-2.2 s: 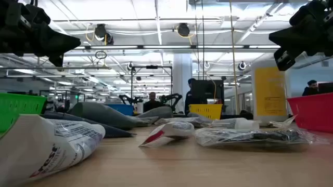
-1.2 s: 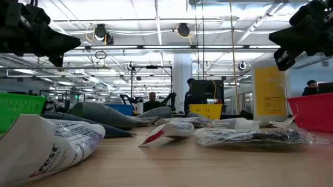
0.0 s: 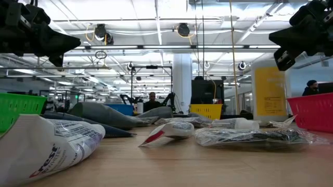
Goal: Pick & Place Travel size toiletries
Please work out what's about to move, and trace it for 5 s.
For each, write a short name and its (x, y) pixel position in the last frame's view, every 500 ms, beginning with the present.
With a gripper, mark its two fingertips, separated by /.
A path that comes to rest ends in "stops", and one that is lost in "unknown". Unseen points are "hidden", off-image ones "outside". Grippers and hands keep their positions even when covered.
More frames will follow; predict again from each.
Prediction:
dark item in clear plastic bag: (264, 123) (264, 123) (264, 123) (264, 123) (264, 123) (264, 123) (264, 123) (264, 123) (263, 123) (258, 123) (247, 121)
robot's left gripper: (81, 41)/(80, 40) (81, 41)/(80, 40) (81, 41)/(80, 40) (81, 37)/(80, 36) (83, 31)/(83, 29) stops
robot's right gripper: (269, 55)/(269, 55) (265, 40)/(265, 40) (261, 20)/(261, 20) (260, 3)/(260, 3) (240, 12)/(240, 19) (243, 59)/(242, 65) (239, 87)/(236, 89) (222, 103)/(221, 105) (229, 125)/(227, 124) (229, 133)/(230, 132) (230, 127)/(230, 127)

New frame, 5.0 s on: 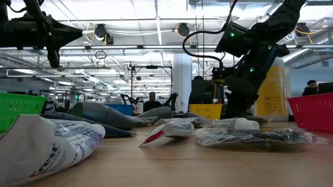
dark item in clear plastic bag: (247, 121) (244, 85) (276, 70) (318, 61) (322, 77) (326, 92) hidden hidden hidden hidden hidden
robot's left gripper: (83, 32)/(83, 30) (84, 36)/(84, 35) (84, 36)/(84, 34) (84, 26)/(84, 24) (101, 15)/(101, 13) (101, 29)/(101, 27) (91, 51)/(92, 49) (100, 59)/(102, 50) (102, 88)/(117, 59) (129, 56)/(141, 26) (116, 91)/(136, 74)
robot's right gripper: (230, 127)/(230, 127) (219, 87)/(219, 87) (253, 62)/(253, 62) (290, 66)/(290, 66) (305, 82)/(305, 82) (307, 90)/(307, 90) (309, 92)/(307, 93) (316, 81)/(313, 86) (292, 61)/(291, 65) (289, 61)/(288, 65) (289, 61)/(288, 65)

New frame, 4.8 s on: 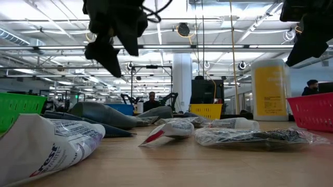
large gray tube: (101, 116) (101, 116) (101, 116) (101, 116) (99, 92) (75, 47) (21, 60) hidden hidden hidden hidden
robot's left gripper: (121, 78)/(136, 57) (114, 102)/(134, 90) (104, 123)/(122, 119) (103, 128)/(113, 127) (100, 114)/(109, 109) (78, 59)/(89, 49) (8, 68)/(20, 66) outside outside/(7, 96) outside/(11, 96) outside/(11, 87)
robot's right gripper: (289, 61)/(288, 65) (290, 61)/(288, 65) (289, 60)/(288, 65) (289, 60)/(287, 65) (280, 55)/(279, 60) (250, 41)/(250, 46) (229, 38)/(229, 43) (214, 45)/(214, 50) (205, 59)/(206, 64) (196, 51)/(197, 58) (185, 35)/(186, 41)

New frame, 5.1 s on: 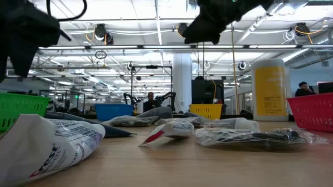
small dark gray tube: (200, 117) (200, 117) (200, 117) (200, 117) (200, 117) (201, 117) (203, 112) (202, 90) (201, 76) (202, 81) (203, 91)
robot's left gripper: outside/(19, 79) (49, 56)/(67, 41) (68, 56)/(84, 41) (71, 57)/(87, 44) (72, 59)/(88, 45) (71, 59)/(87, 45) (71, 59)/(87, 45) (71, 59)/(87, 45) (74, 58)/(89, 45) stops
robot's right gripper: (182, 37)/(184, 42) (185, 71)/(188, 75) (190, 82)/(196, 85) (188, 89)/(196, 95) (181, 103)/(189, 106) (195, 125)/(204, 125) (198, 122)/(202, 123) (189, 86)/(194, 89) (189, 70)/(194, 74) (194, 81)/(199, 84) (192, 94)/(197, 97)

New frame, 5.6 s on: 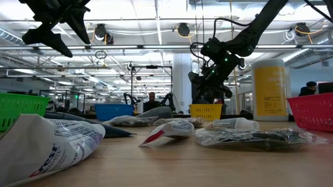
gray item in clear plastic bag: (130, 121) (130, 121) (130, 121) (130, 121) (130, 121) (129, 121) (128, 119) (127, 118) (131, 114) (147, 98) (162, 82)
robot's left gripper: (75, 58)/(90, 45) (75, 58)/(90, 45) (93, 58)/(107, 44) (105, 83)/(114, 73) (103, 108)/(103, 106) (109, 121)/(110, 123) (108, 125)/(106, 126) (106, 127)/(105, 127) (106, 125)/(106, 125) (130, 107)/(130, 107) (151, 90)/(151, 90)
robot's right gripper: (194, 99)/(200, 101) (192, 89)/(200, 93) (199, 73)/(204, 75) (211, 65)/(216, 67) (211, 63)/(216, 65) (211, 63)/(216, 65) (211, 63)/(216, 65) (212, 63)/(217, 66) (210, 60)/(214, 63) (207, 48)/(210, 53) (200, 42)/(202, 50)

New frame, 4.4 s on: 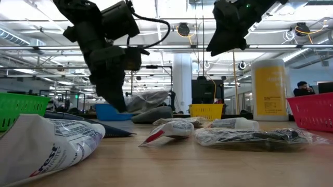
gray item in clear plastic bag: (144, 102) (159, 85) (172, 70) (176, 63) (177, 61) (181, 61) (205, 57) (261, 47) (312, 49) (330, 62) (329, 77)
robot's left gripper: (124, 111)/(124, 111) (148, 93)/(148, 93) (162, 79)/(162, 79) (167, 73)/(167, 73) (167, 73)/(167, 73) (167, 73)/(168, 71) (165, 78)/(172, 63) (166, 75)/(173, 60) stops
robot's right gripper: (207, 51)/(210, 55) (201, 41)/(203, 49) (201, 45)/(203, 58) (183, 44)/(187, 62) (182, 52)/(183, 56) (183, 54)/(183, 56) (208, 52)/(208, 54) (258, 41)/(258, 43) outside outside outside

